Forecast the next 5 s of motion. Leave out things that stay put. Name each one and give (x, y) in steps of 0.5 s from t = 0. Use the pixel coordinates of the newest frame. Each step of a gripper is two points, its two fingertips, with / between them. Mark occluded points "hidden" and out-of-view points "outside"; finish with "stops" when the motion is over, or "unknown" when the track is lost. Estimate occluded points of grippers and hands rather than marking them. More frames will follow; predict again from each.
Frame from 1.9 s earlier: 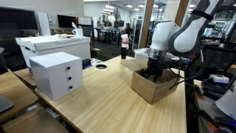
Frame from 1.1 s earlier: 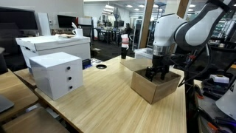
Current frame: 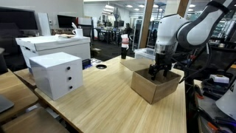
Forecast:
brown cardboard box: (153, 82) (153, 82) (153, 82) (152, 82) (145, 80) (134, 79) (126, 80) (124, 80) stops
gripper: (164, 77)/(153, 80) (165, 78)/(154, 82) (165, 78)/(154, 82) (153, 73)/(145, 78) (142, 70)/(134, 76) (130, 73)/(122, 79) (121, 75)/(114, 81) (122, 73)/(114, 80) (129, 71)/(121, 77) (138, 76)/(129, 81) (142, 78)/(132, 82)

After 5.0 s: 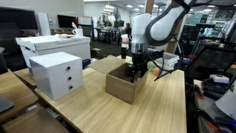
gripper: (142, 78)/(132, 82) (143, 78)/(133, 82) (139, 78)/(130, 83) (139, 79)/(130, 83) (132, 84)/(123, 87) (127, 84)/(119, 88) (134, 78)/(126, 83) (137, 72)/(129, 77) (139, 72)/(130, 78) (142, 75)/(132, 80) (142, 76)/(133, 81)

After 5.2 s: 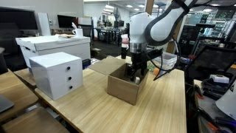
brown cardboard box: (125, 81) (125, 80) (126, 80) (124, 79) (122, 79) stops
small white object: (138, 81) (138, 81) (138, 80) (134, 79) (130, 78) (127, 78) stops
gripper: (142, 76)/(132, 81) (141, 78)/(132, 84) (141, 78)/(132, 84) (138, 79)/(130, 86) (133, 79)/(124, 84) (129, 79)/(119, 83) (129, 75)/(119, 79) (130, 73)/(120, 76) (133, 72)/(122, 74) stops

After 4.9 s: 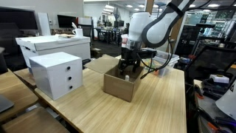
gripper: (133, 73)/(122, 74) (133, 75)/(122, 78) (132, 76)/(122, 79) (129, 79)/(122, 81) (127, 80)/(123, 81) (127, 75)/(123, 76) (131, 63)/(127, 64) (146, 42)/(142, 43) (160, 40)/(156, 41) (166, 50)/(162, 50) (164, 58)/(159, 59)

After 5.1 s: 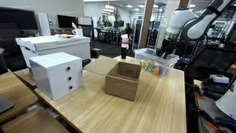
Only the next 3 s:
gripper: (164, 59)/(158, 60) (162, 54)/(154, 57) (155, 48)/(148, 52) (152, 49)/(146, 53) (148, 56)/(145, 61) (154, 57)/(153, 64) (168, 48)/(166, 55)

